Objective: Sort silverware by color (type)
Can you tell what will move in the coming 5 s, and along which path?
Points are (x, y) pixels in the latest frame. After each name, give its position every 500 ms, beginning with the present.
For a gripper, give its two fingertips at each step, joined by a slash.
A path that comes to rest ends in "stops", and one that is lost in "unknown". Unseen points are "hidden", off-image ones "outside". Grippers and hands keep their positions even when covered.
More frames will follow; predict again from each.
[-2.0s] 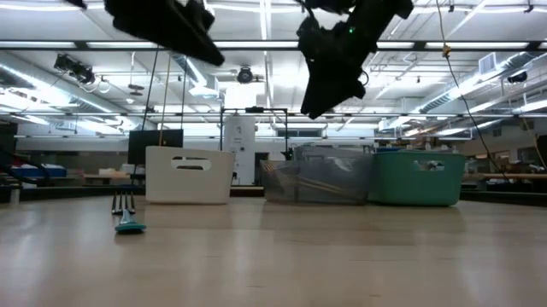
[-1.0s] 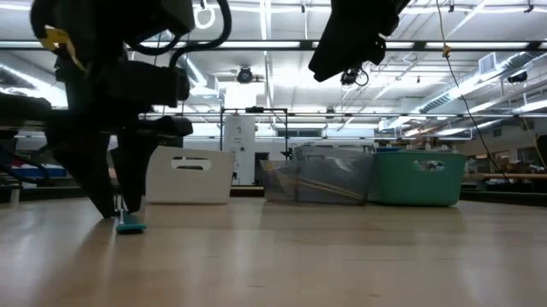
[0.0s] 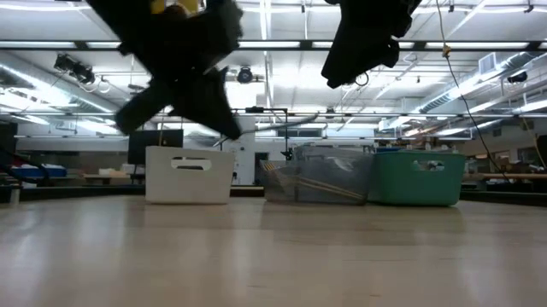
fork with teal handle: (265, 129) (293, 89) (296, 81) (299, 83) (302, 86) (321, 95) (364, 116) (396, 136) hidden hidden hidden
green plastic basket: (414, 178) (414, 178) (414, 178) (414, 178) (414, 178) (414, 178) (414, 178) (413, 179) (408, 180) (396, 180) (396, 180)
robot's left gripper: (235, 138)/(234, 138) (276, 95)/(276, 95) (282, 80)/(282, 80) (283, 76)/(283, 77) (292, 58)/(290, 70) (289, 49)/(288, 62) (277, 67)/(277, 78) (276, 68)/(276, 79) (275, 70)/(274, 81) stops
robot's right gripper: (328, 78)/(333, 88) (316, 81)/(322, 92) (315, 83)/(322, 94) (322, 94)/(322, 95) (320, 95)/(320, 95) (337, 116)/(337, 116) (394, 129)/(395, 129) (422, 144)/(422, 144) (420, 172)/(420, 172) (414, 170)/(417, 168) (404, 164)/(407, 162)

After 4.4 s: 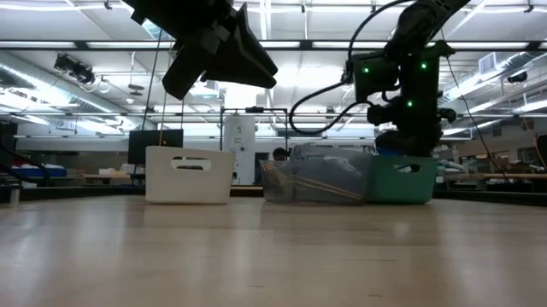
robot's left gripper: (274, 71)/(273, 83) (274, 71)/(273, 83) (271, 65)/(269, 74) (256, 66)/(252, 67) (204, 72)/(203, 71) (166, 62)/(164, 61) (147, 67)/(146, 65) (140, 73)/(138, 71) stops
robot's right gripper: (417, 171)/(419, 170) (404, 164)/(407, 162) (402, 158)/(407, 155) (378, 120)/(382, 121) (375, 67)/(375, 71) (394, 50)/(393, 55) (416, 30)/(415, 35) (425, 39)/(424, 40) (420, 80)/(420, 80) (415, 86)/(415, 86) (415, 86)/(415, 86)

